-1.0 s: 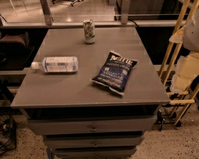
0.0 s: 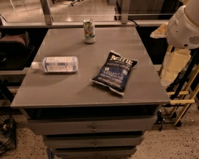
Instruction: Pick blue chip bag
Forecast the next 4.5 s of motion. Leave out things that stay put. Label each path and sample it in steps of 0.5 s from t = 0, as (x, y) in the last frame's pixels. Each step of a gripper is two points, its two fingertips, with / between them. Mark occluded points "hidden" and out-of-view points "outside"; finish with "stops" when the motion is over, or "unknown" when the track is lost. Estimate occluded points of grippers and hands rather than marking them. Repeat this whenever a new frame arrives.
blue chip bag: (114, 73) (114, 73) (114, 73) (114, 73) (114, 73) (114, 72) (113, 71) (114, 69) (113, 68) (119, 62)
robot gripper: (150, 36)/(164, 86) (129, 44)/(155, 87) (117, 50)/(150, 88) (113, 50)/(147, 86) (109, 51)/(140, 85) (106, 56)/(132, 84) (109, 67)/(121, 80) (110, 67)/(120, 76) (110, 66)/(118, 73) (116, 58)/(122, 62)

